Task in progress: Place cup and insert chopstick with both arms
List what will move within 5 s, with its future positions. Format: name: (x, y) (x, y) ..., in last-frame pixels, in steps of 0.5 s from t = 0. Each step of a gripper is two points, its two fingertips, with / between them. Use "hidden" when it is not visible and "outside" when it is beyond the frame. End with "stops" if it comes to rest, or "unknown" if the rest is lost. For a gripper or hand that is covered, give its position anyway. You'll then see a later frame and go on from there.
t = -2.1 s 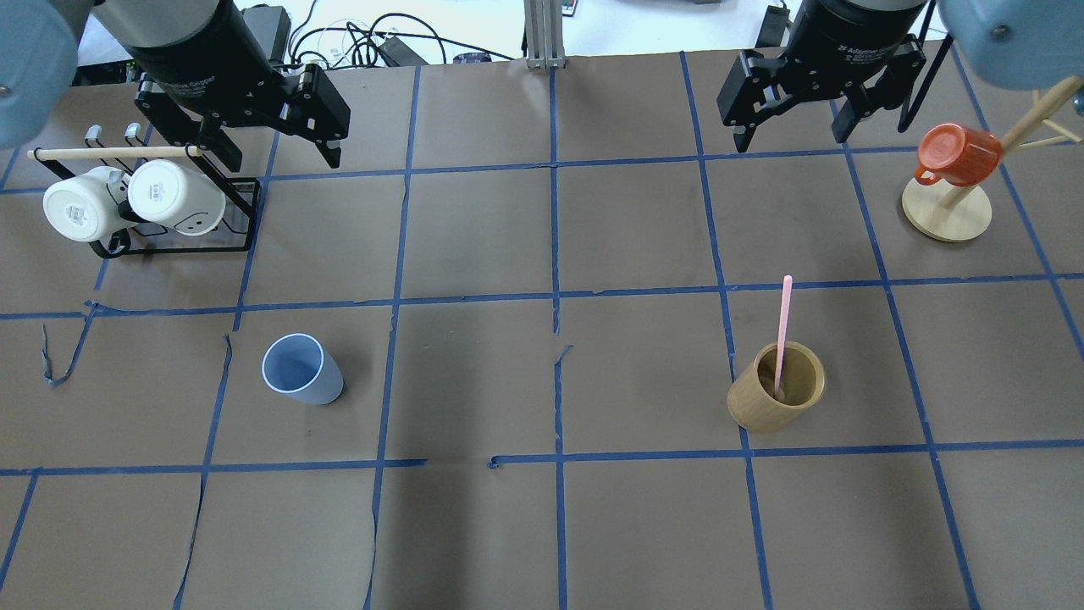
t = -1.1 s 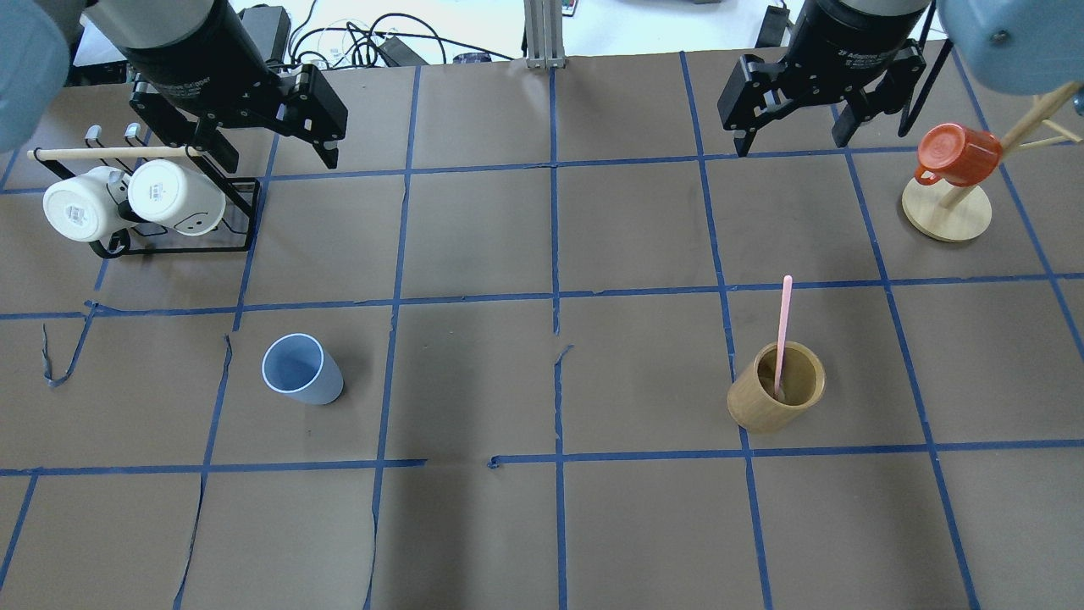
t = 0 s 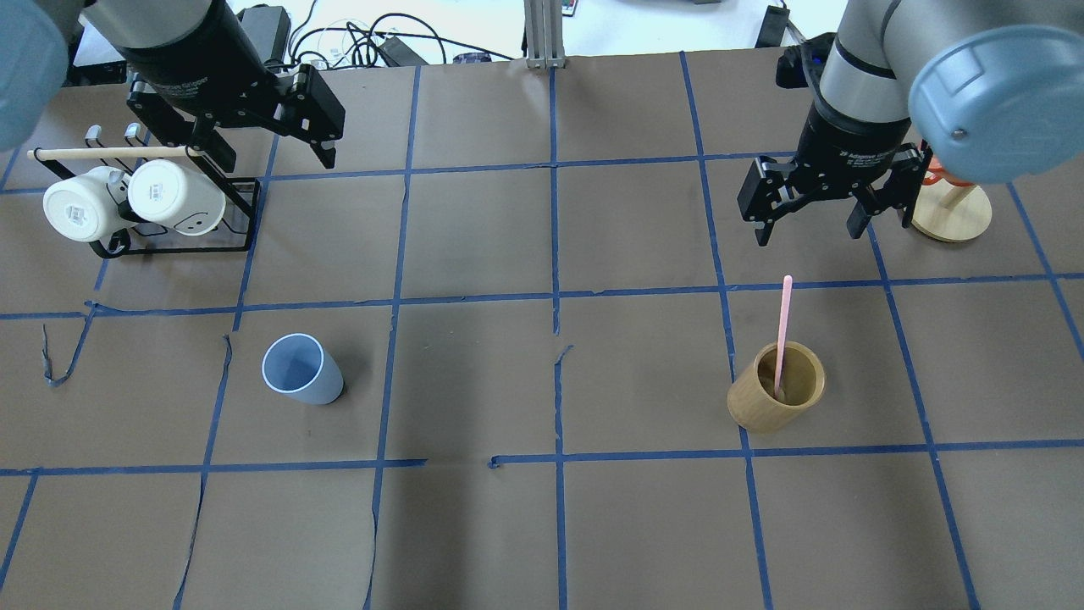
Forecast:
light blue cup: (301, 369) (301, 369) (301, 369) (301, 369) (301, 369) (301, 369) (298, 359) (293, 340) (288, 322) (346, 261) (435, 233)
robot's left gripper: (236, 164)/(327, 160) (234, 164)/(326, 159) (236, 169)/(327, 164) (241, 189)/(330, 184) (255, 288)/(330, 287) (262, 356)/(328, 353) (275, 358)/(339, 355) (307, 360)/(322, 360) (313, 315)/(316, 315) (384, 233)/(387, 232) (494, 205)/(497, 204)
robot's right gripper: (764, 239)/(849, 233) (764, 254)/(848, 247) (769, 263)/(852, 256) (767, 278)/(849, 270) (765, 291)/(845, 283) (763, 292)/(842, 285) (759, 283)/(837, 276) (762, 303)/(831, 296) (781, 311)/(810, 308) (790, 310)/(797, 309) (797, 292)/(805, 291)

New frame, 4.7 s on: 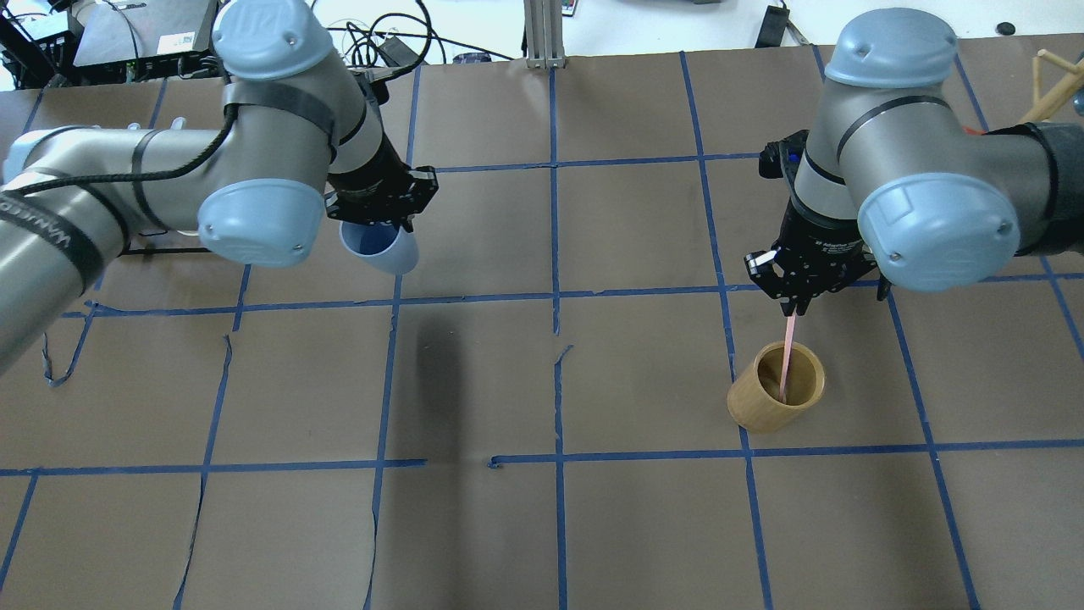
light blue cup: (378, 241) (478, 227) (534, 243) (547, 249) stops
pink chopstick: (788, 349) (794, 336) (797, 272) (791, 221) (752, 175) (642, 143) (569, 149) (550, 180) (556, 210) (557, 212) (566, 211)
robot's left gripper: (428, 215)/(431, 214) (534, 217)/(537, 216) (548, 238)/(569, 232) (499, 201)/(562, 189) (376, 185)/(456, 176) (268, 241)/(357, 239) (236, 240)/(328, 238) (236, 227)/(327, 225) (236, 223)/(327, 221) (233, 209)/(324, 205) (234, 203)/(324, 200)
robot's right gripper: (791, 307)/(798, 307) (803, 269)/(811, 268) (812, 201)/(820, 201) (806, 165)/(814, 165) (778, 110)/(787, 110) (651, 89)/(659, 89) (561, 113)/(568, 112) (550, 144)/(557, 143) (556, 175)/(563, 174) (556, 184)/(564, 184) (544, 173)/(576, 171)

